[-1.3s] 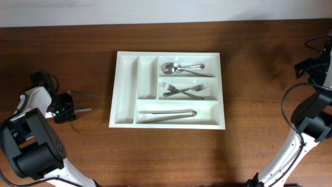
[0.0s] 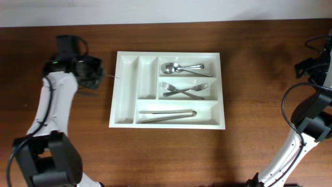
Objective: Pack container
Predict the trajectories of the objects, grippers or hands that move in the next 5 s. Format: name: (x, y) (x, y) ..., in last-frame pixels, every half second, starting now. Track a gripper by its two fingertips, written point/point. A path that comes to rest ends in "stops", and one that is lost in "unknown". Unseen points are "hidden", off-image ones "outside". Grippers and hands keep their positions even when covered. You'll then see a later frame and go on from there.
small metal teaspoon: (105, 74) (114, 80) (123, 85) (132, 90) stops
robot's left gripper: (98, 73)/(98, 73) (122, 78)/(122, 78) (119, 88)/(123, 88) (80, 91)/(94, 70) (72, 104)/(73, 81) (68, 109)/(66, 87) (73, 112)/(72, 91) (75, 111)/(75, 91) (75, 103)/(76, 96) (75, 97)/(75, 97) (67, 94)/(70, 81)

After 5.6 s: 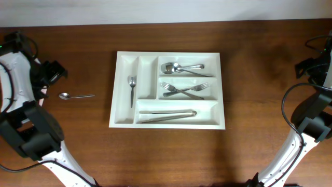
small metal teaspoon: (76, 96) (76, 96) (76, 96) (76, 96) (76, 96) (76, 96) (79, 96) (82, 96) stops
robot's left gripper: (48, 96)/(67, 78) (49, 99)/(66, 85) (54, 97)/(70, 84) (58, 99)/(73, 86) (61, 99)/(75, 86) (61, 97)/(74, 85) (65, 95)/(72, 89) (68, 94)/(70, 91) (69, 96)/(71, 94) (72, 97)/(73, 96) (72, 96)/(73, 95)

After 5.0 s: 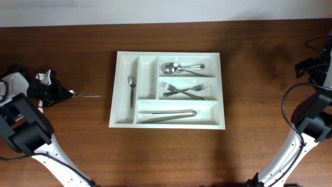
small metal teaspoon: (83, 95) (84, 88) (84, 73) (105, 80) (125, 84) (119, 81) (120, 77) (122, 80) stops
robot's left gripper: (72, 96)/(73, 95) (74, 91)/(74, 91) (73, 71)/(73, 71) (101, 67)/(101, 67) (113, 85)/(113, 85) (116, 78)/(116, 78) (111, 80)/(111, 80) (110, 81)/(111, 77) (103, 85)/(104, 72) (98, 77)/(106, 72) (102, 75)/(102, 75)

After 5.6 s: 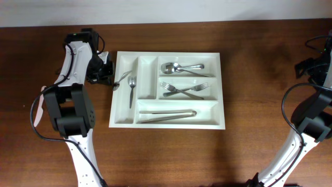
robot's left gripper: (111, 84)/(111, 84) (113, 87)/(113, 87) (114, 87)/(114, 87) (114, 87)/(114, 87) (114, 86)/(114, 86) (119, 86)/(119, 86) (121, 85)/(121, 85) (124, 83)/(124, 83) (108, 83)/(108, 83) (110, 87)/(110, 87) (117, 86)/(117, 86)

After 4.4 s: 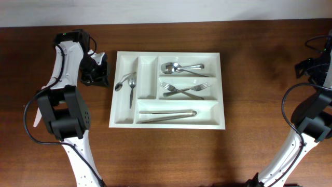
robot's left gripper: (109, 86)/(109, 86) (117, 87)/(117, 87) (117, 86)/(117, 86) (117, 85)/(117, 85) (117, 88)/(117, 88) (115, 83)/(118, 83) (70, 74)/(93, 67) (26, 96)/(50, 85) (30, 113)/(48, 94) (52, 115)/(51, 95) (27, 109)/(39, 93)

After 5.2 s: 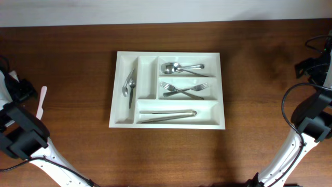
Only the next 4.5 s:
pale pink plastic knife: (40, 106) (40, 106) (40, 106) (41, 106) (50, 88) (71, 68) (126, 59) (148, 68) (148, 76) (147, 81)
robot's left gripper: (22, 108)/(37, 99) (28, 102)/(44, 98) (34, 108)/(50, 104) (38, 106)/(43, 105) (41, 106)/(43, 105) (65, 62)/(67, 62) (127, 57)/(129, 57) (149, 64)/(150, 64) (146, 72)/(149, 72) (143, 72)/(147, 72)

